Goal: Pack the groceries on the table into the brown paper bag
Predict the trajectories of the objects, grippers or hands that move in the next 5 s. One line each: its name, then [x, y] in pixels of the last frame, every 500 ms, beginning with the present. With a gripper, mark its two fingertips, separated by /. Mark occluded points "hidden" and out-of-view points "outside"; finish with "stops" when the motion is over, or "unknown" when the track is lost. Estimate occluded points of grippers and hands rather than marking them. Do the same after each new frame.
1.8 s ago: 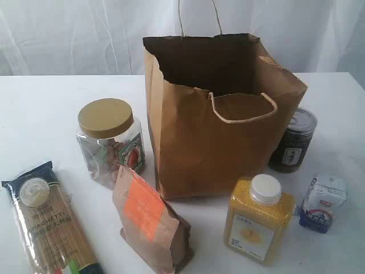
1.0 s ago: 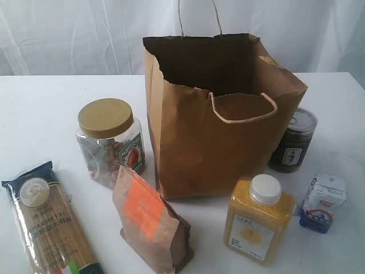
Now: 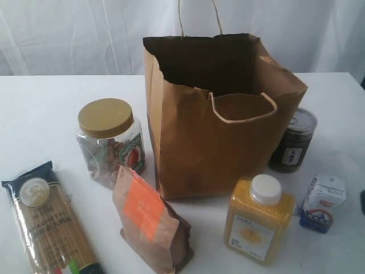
yellow grain bottle with white cap: [258, 219] [258, 219] [258, 219] [258, 217] [265, 229] [297, 251] [317, 229] [350, 125] [313, 64] [254, 39] [238, 71]
robot's right gripper: [357, 210]/outside [283, 232]/[308, 194] [256, 221]/[277, 187] [253, 226]/[270, 201] [262, 239]/[281, 213] [293, 265]/[315, 234] [315, 242]/[343, 215] [361, 139]/outside outside [222, 27]/[252, 8] [205, 74]/[230, 56]

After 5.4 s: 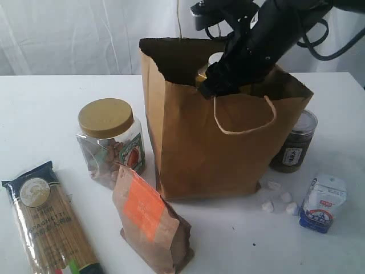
yellow grain bottle with white cap: [226, 96] [227, 92] [229, 87] [229, 89] hidden hidden hidden hidden hidden hidden hidden
robot's right gripper: [211, 97]/[234, 82] [212, 107]/[237, 96] [211, 84]/[239, 75] [206, 84]/[235, 81] [213, 97]/[242, 93] [207, 91]/[247, 88] [204, 25]/[252, 17] outside outside outside [323, 143]/outside

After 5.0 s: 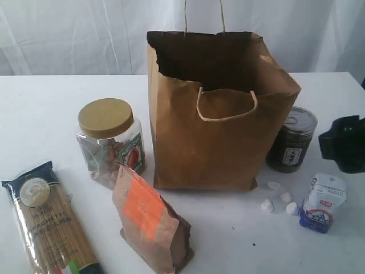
dark can with silver lid: [292, 140] [292, 140] [290, 140] [289, 140] [287, 138] [285, 138] [285, 138] [285, 138] [290, 141] hidden hidden
robot's right gripper: [323, 143]/outside [303, 138]/[360, 132] [281, 140]/[329, 129] [283, 131]/[329, 116] [272, 137]/[314, 123] [273, 138]/[315, 123] [268, 130]/[309, 115] [270, 123]/[305, 111] [288, 130]/[327, 119] [334, 72]/outside outside

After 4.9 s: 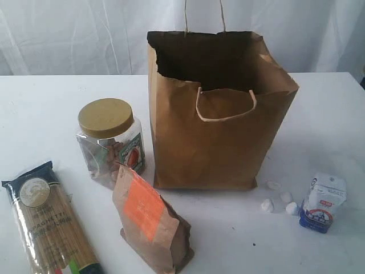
dark can with silver lid: hidden [335, 15] [226, 40] [195, 69] [190, 66] [188, 63] [190, 71] [193, 79] [196, 87] hidden hidden
robot's right gripper: outside outside [197, 15]/outside [169, 56]/[204, 35] [159, 55]/[195, 35] [159, 49]/[196, 31] [166, 63]/[204, 45] [166, 68]/[203, 51] [168, 75]/[205, 61] [163, 73]/[207, 56] [170, 44]/[215, 28]

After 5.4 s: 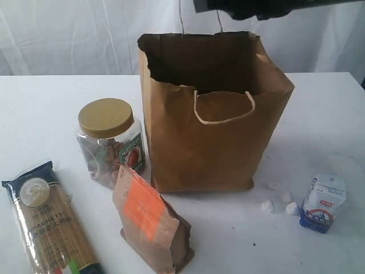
robot's right gripper: outside outside [359, 57]/[359, 57] [352, 70]/[352, 70] [321, 131]/[321, 131] outside outside stops

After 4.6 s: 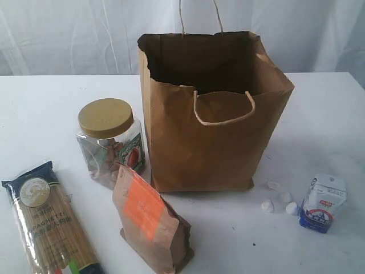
clear nut jar with gold lid: [111, 143] [111, 143] [111, 143] [111, 143] [111, 143] [111, 143] [111, 142] [111, 141] [91, 135] [40, 79] [76, 5]
robot's left gripper: outside outside outside outside/[26, 61] [58, 61]/[103, 80] [77, 53]/[122, 71] [95, 60]/[137, 81] [97, 63]/[138, 83] [78, 30]/[123, 57] outside outside

